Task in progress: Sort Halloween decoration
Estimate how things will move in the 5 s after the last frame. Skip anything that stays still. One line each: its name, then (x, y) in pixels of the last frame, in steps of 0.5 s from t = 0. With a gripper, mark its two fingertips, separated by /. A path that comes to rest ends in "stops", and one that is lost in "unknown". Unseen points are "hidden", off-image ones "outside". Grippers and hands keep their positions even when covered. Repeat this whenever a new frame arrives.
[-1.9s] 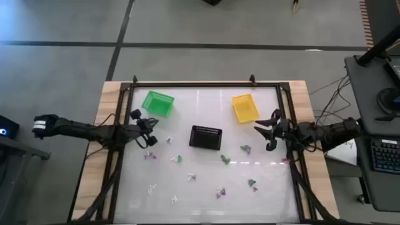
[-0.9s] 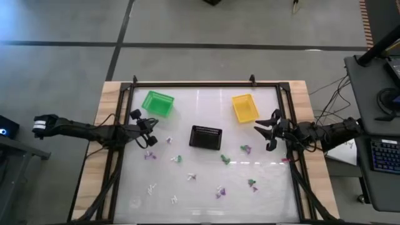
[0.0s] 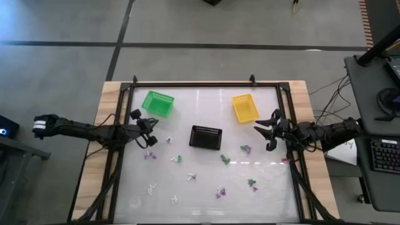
robot's left gripper: (158, 121)/(158, 121) (158, 121)/(158, 121) (158, 121)/(158, 121) (163, 119)/(163, 119) (170, 129)/(170, 129) (178, 132)/(178, 132) (168, 136)/(168, 136) (171, 134)/(171, 134) (172, 132)/(172, 132) stops
robot's right gripper: (252, 129)/(253, 124) (252, 129)/(253, 124) (252, 129)/(253, 124) (252, 129)/(253, 124) (252, 126)/(252, 123) (252, 127)/(254, 125) (252, 139)/(255, 137) (251, 140)/(255, 138) (248, 146)/(251, 144) (243, 147)/(247, 144) (239, 151)/(243, 146)

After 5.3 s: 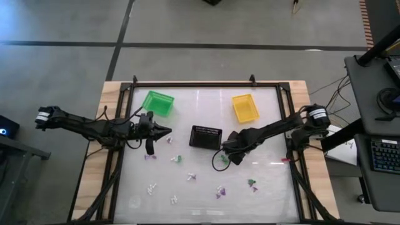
green plastic decoration: hidden hidden hidden (220, 133) (207, 133) (203, 135) (204, 137) (205, 138) stops
robot's left gripper: (172, 131)/(172, 131) (172, 131)/(172, 131) (172, 131)/(172, 131) (172, 131)/(172, 131) (172, 131)/(172, 131) (172, 131)/(172, 131) (172, 131)/(172, 131) (172, 131)/(172, 131) (170, 140)/(170, 140) (165, 156)/(165, 156) (157, 156)/(157, 156)
robot's right gripper: (240, 150)/(244, 145) (241, 147)/(242, 146) (240, 145)/(240, 145) (223, 132)/(223, 132) (206, 133)/(206, 133) (203, 135)/(203, 135) (202, 136)/(202, 134) (201, 137)/(203, 131) (207, 135)/(209, 129) stops

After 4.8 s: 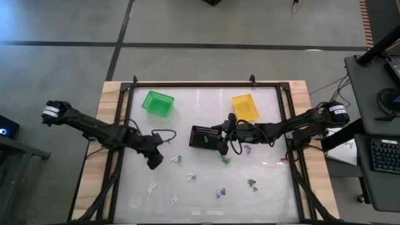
robot's left gripper: (162, 158)/(162, 158) (157, 157)/(157, 157) (154, 154)/(155, 158) (152, 154)/(154, 158) (153, 156)/(153, 156) (160, 156)/(160, 156) (170, 123)/(170, 123) (154, 103)/(154, 103) (155, 104)/(155, 104) (156, 102)/(157, 104) (163, 105)/(165, 108)

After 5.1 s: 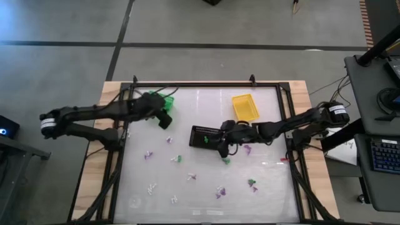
robot's left gripper: (166, 107)/(169, 110) (181, 128)/(182, 132) (182, 137)/(183, 142) (182, 137)/(183, 142) (182, 135)/(183, 140) (182, 135)/(183, 140) (182, 135)/(183, 140) (182, 135)/(183, 140) (182, 135)/(183, 140) (174, 124)/(175, 129) (164, 121)/(165, 126)
robot's right gripper: (210, 141)/(213, 137) (226, 142)/(230, 138) (237, 145)/(242, 141) (243, 146)/(248, 142) (249, 152)/(254, 149) (249, 154)/(255, 150) (246, 156)/(251, 152) (249, 154)/(249, 154) (244, 148)/(244, 148) (210, 127)/(210, 127) (192, 109)/(192, 109)

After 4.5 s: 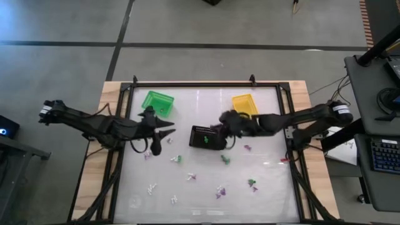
robot's left gripper: (174, 124)/(175, 129) (164, 121)/(165, 126) (156, 118)/(157, 122) (156, 117)/(156, 122) (156, 118)/(157, 123) (157, 122)/(158, 126) (162, 137)/(163, 141) (164, 153)/(165, 157) (169, 152)/(170, 157) (171, 155)/(172, 159) (171, 156)/(172, 160)
robot's right gripper: (210, 127)/(210, 127) (192, 109)/(192, 109) (173, 99)/(173, 99) (164, 101)/(164, 100) (162, 103)/(165, 100) (168, 116)/(170, 112) (183, 127)/(185, 122) (194, 130)/(195, 125) (196, 134)/(198, 129) stops

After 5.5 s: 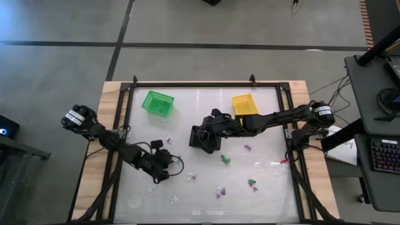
white plastic bone: (173, 159) (173, 159) (174, 157) (177, 155) (182, 154) (183, 156) (183, 156) hidden hidden hidden hidden
robot's left gripper: (172, 157)/(173, 160) (171, 158)/(171, 158) (172, 157)/(172, 157) (178, 154)/(178, 154) (181, 155)/(181, 155) (182, 157)/(182, 157) (182, 157)/(182, 157) (182, 156)/(182, 158) stops
robot's right gripper: (196, 133)/(198, 128) (196, 133)/(198, 128) (198, 136)/(199, 132) (195, 144)/(195, 138) (191, 154)/(191, 146) (184, 158)/(182, 151) (184, 157)/(184, 154) (185, 155)/(185, 154) (214, 119)/(214, 119) (245, 105)/(247, 104) (241, 107)/(244, 105)

